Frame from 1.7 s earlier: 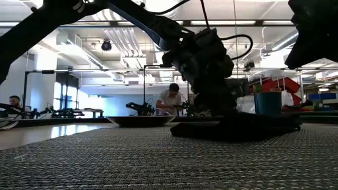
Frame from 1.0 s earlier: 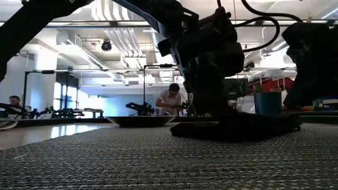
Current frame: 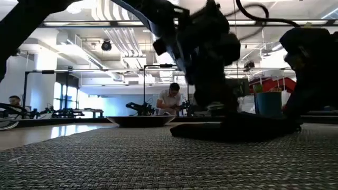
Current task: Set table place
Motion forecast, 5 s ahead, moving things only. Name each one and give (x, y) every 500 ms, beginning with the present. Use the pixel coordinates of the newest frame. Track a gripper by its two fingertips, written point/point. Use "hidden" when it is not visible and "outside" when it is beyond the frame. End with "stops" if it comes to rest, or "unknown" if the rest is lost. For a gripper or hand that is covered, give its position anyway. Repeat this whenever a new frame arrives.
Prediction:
dark cloth napkin: (238, 129) (238, 129) (238, 129) (238, 129) (236, 129) (229, 128) (222, 128) (215, 128) (209, 127) stops
left gripper: (227, 114)/(236, 111) (227, 113)/(234, 110) (226, 112)/(233, 110) (227, 113)/(234, 110) (224, 115)/(232, 113) (205, 119)/(213, 118) (191, 122)/(199, 121) (200, 121)/(210, 119) (210, 119)/(221, 117) (216, 119)/(227, 116) (218, 119)/(229, 115)
right gripper: (283, 116)/(289, 120) (284, 100)/(290, 105) (284, 84)/(291, 91) (284, 86)/(291, 93) (283, 99)/(290, 105) (279, 110)/(286, 114) (274, 119)/(280, 122) (264, 118)/(270, 122) (252, 115)/(258, 119) (252, 115)/(258, 119) (250, 111)/(253, 117)

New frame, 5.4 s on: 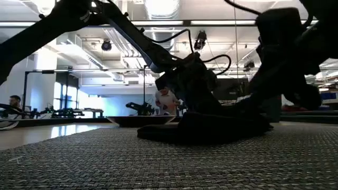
dark cloth napkin: (210, 126) (212, 126) (212, 126) (213, 124) (196, 121) (175, 117) (136, 116) (97, 116) (75, 118) (76, 122) (76, 122)
left gripper: (218, 117)/(226, 114) (221, 117)/(228, 114) (224, 116)/(230, 114) (224, 112)/(228, 110) (203, 101)/(207, 99) (176, 88)/(181, 87) (139, 92)/(143, 91) (102, 97)/(105, 96) (84, 96)/(89, 97) (88, 98)/(94, 100) (77, 115)/(80, 115)
right gripper: (243, 95)/(233, 110) (243, 95)/(233, 110) (243, 96)/(231, 110) (236, 99)/(232, 107) (244, 87)/(244, 94) (255, 70)/(259, 78) (253, 71)/(257, 78) (251, 71)/(254, 78) stops

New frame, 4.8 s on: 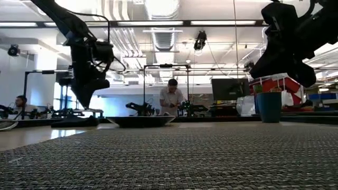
left gripper: (85, 109)/(88, 109) (66, 125)/(69, 125) (73, 119)/(76, 118) (77, 116)/(80, 116) (67, 124)/(70, 124) (62, 113)/(66, 113) (120, 87)/(124, 85) (151, 84)/(155, 82) (106, 103)/(110, 102) (43, 112)/(46, 111) (0, 113)/(1, 111)
right gripper: (250, 72)/(254, 79) (251, 74)/(256, 80) (251, 74)/(256, 80) (252, 74)/(256, 81) (255, 77)/(259, 83) (259, 79)/(263, 84) (312, 97)/(313, 100) (337, 106)/(337, 108) (263, 95)/(265, 100) (210, 84)/(214, 88) (211, 81)/(218, 84)

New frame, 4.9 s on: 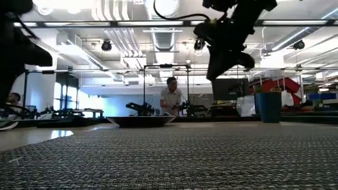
metal spoon: (5, 125) (5, 125) (6, 126) (46, 116) (85, 106) (148, 100) (247, 118) (269, 127) stops
left gripper: (0, 111)/(2, 110) (0, 121)/(0, 118) (0, 128)/(0, 126) (40, 119)/(42, 117) (80, 110)/(84, 109) (144, 105)/(149, 103) (220, 115)/(236, 109) (196, 120)/(213, 117) (131, 113)/(141, 113) (78, 110)/(85, 110) (39, 113)/(42, 112)
right gripper: (206, 78)/(212, 81) (230, 92)/(245, 97) (240, 90)/(246, 93) (236, 84)/(242, 87) (232, 77)/(238, 81) (226, 67)/(232, 71) (222, 58)/(227, 62) (223, 58)/(228, 63) stops

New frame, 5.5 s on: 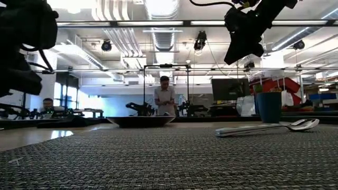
metal fork: (1, 129) hidden hidden hidden hidden hidden hidden hidden hidden (9, 128) (9, 128)
right gripper: (224, 61)/(229, 65) (226, 64)/(231, 68) (227, 67)/(232, 71) (229, 70)/(233, 74) (228, 69)/(233, 74) (228, 69)/(232, 73) (227, 69)/(232, 73) (227, 68)/(232, 73) (226, 70)/(231, 74) (225, 72)/(230, 76) (224, 73)/(229, 77)

